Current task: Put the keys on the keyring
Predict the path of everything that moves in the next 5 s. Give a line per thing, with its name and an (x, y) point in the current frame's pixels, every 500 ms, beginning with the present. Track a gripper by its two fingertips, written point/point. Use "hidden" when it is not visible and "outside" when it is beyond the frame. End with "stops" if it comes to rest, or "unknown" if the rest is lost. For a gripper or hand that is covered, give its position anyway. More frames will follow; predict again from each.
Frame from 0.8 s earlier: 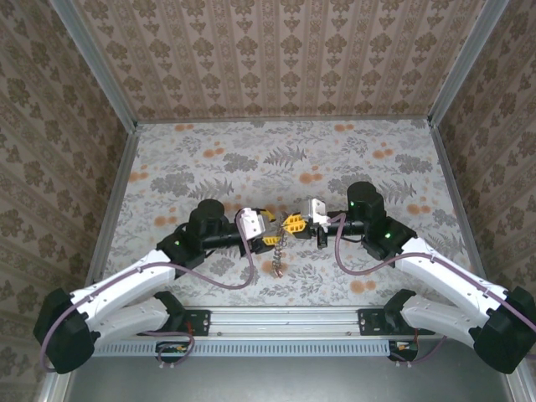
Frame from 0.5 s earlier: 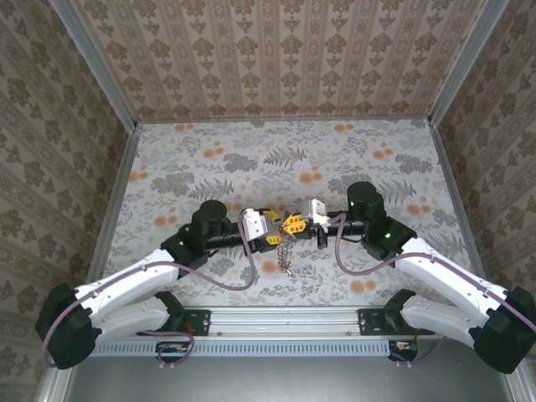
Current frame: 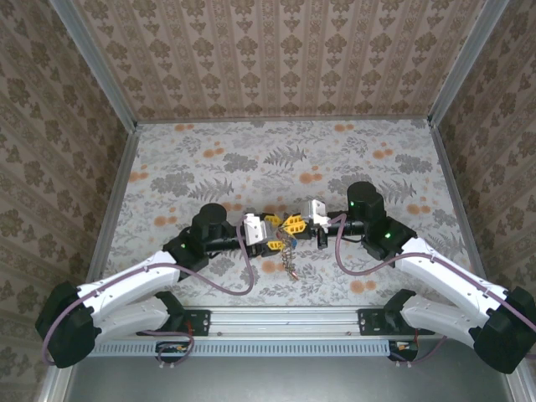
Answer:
metal keyring disc with tagged keys: (286, 245) (288, 245) (285, 246) (281, 246) (281, 247) (282, 246) (283, 245) (281, 243) (280, 238) (277, 237) (269, 223)
robot's left gripper: (284, 226)/(286, 242) (285, 226)/(288, 239) (288, 230)/(289, 235) (275, 232)/(275, 234) (277, 230)/(277, 232) (278, 234)/(278, 235) (276, 232)/(276, 233) (276, 228)/(275, 229) (274, 220)/(274, 221) (271, 217)/(270, 218) (252, 189)/(251, 189)
robot's right gripper: (284, 228)/(284, 227) (283, 228)/(283, 227) (283, 228)/(283, 227) (283, 229)/(283, 228) (282, 232)/(282, 231) (282, 229)/(282, 228) (280, 230)/(280, 229) (283, 227)/(283, 226) (283, 219)/(283, 218) (295, 226)/(299, 213) (310, 214)/(334, 190)

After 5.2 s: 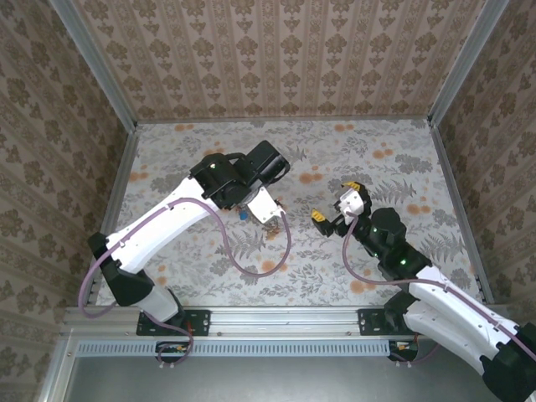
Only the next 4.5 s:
metal keyring disc with tagged keys: (265, 216) (276, 209) (298, 194) (289, 192) (263, 199) (254, 203) stops
robot's left gripper: (252, 181)/(251, 182) (265, 185)/(264, 186) (300, 169)/(299, 170) (260, 192)/(260, 193) (230, 196)/(230, 197) (209, 198)/(211, 209) (177, 166)/(203, 186) (176, 206)/(204, 213) (166, 191)/(194, 193) (165, 190)/(193, 191)
robot's right gripper: (315, 208)/(342, 187) (319, 209)/(347, 188) (336, 205)/(368, 188) (335, 206)/(366, 191) (330, 209)/(360, 193) (340, 196)/(373, 183) (368, 164)/(407, 158) (357, 195)/(387, 190) (354, 191)/(382, 188) (355, 187)/(383, 185)

